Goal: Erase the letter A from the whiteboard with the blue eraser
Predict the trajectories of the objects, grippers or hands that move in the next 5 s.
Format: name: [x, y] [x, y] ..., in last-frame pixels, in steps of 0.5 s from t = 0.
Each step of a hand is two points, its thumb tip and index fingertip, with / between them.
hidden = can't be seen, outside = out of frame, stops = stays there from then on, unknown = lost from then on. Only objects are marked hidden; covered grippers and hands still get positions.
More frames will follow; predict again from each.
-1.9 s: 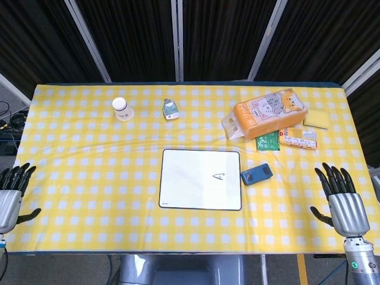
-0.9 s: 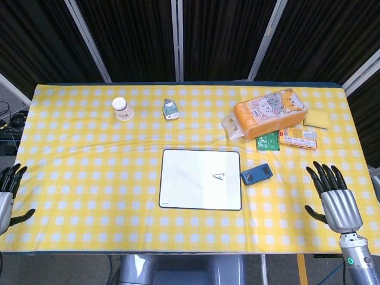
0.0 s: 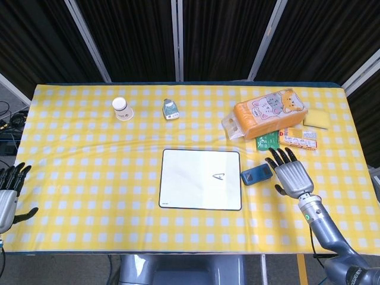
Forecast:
blue eraser: [256, 174] [256, 174] [256, 174] [256, 174] [256, 174] [252, 173] [238, 172] [211, 176] [193, 179] [195, 180] [208, 176]
left hand: [37, 208]/[31, 166] [41, 208]/[36, 166] [42, 208]/[38, 166] [43, 208]/[40, 166] [45, 208]/[41, 166] [46, 207]/[43, 165] [47, 207]/[43, 165] [46, 206]/[42, 164] [42, 205]/[36, 163] [45, 205]/[40, 163] [46, 205]/[42, 164]
right hand: [275, 185]/[265, 159] [267, 186]/[256, 163] [259, 185]/[248, 161] [258, 185]/[248, 162] [257, 184]/[248, 162] [252, 182]/[244, 161] [237, 182]/[231, 161] [210, 185]/[205, 164] [191, 188]/[186, 167] [193, 188]/[189, 168] [206, 184]/[203, 164]

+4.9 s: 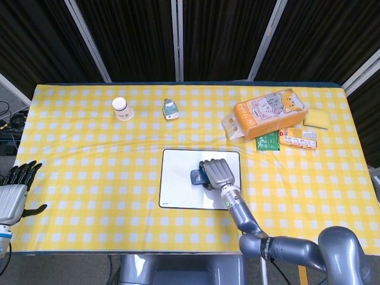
blue eraser: [205, 176] [218, 174] [227, 173] [227, 173] [202, 179] [196, 177] [202, 175] [215, 173] [214, 173] [202, 175] [222, 169]
right hand: [204, 185]/[200, 164] [216, 182]/[213, 162] [225, 181]/[222, 161] [225, 181]/[224, 161] [199, 186]/[198, 166] [192, 185]/[191, 165] [198, 182]/[197, 163] [212, 180]/[212, 161] [211, 180]/[211, 161] [199, 182]/[198, 163] [218, 176]/[219, 157]

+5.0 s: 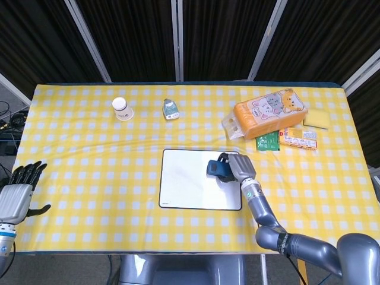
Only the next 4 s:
blue eraser: [222, 169] [233, 165] [210, 178] [199, 183] [214, 178] [232, 173] [247, 171] [262, 180] [258, 182]
left hand: [50, 205]/[46, 164] [52, 205]/[48, 164] [51, 206]/[47, 164] [51, 207]/[47, 165] [53, 207]/[49, 165] [53, 207]/[49, 165] [53, 207]/[50, 165] [56, 209]/[53, 167] [55, 210]/[53, 168]
right hand: [218, 176]/[219, 157] [230, 172]/[231, 153] [206, 186]/[206, 166] [195, 191]/[195, 171] [210, 186]/[211, 167] [228, 181]/[229, 161] [244, 179]/[244, 160] [259, 188]/[257, 169] [264, 191]/[259, 156]

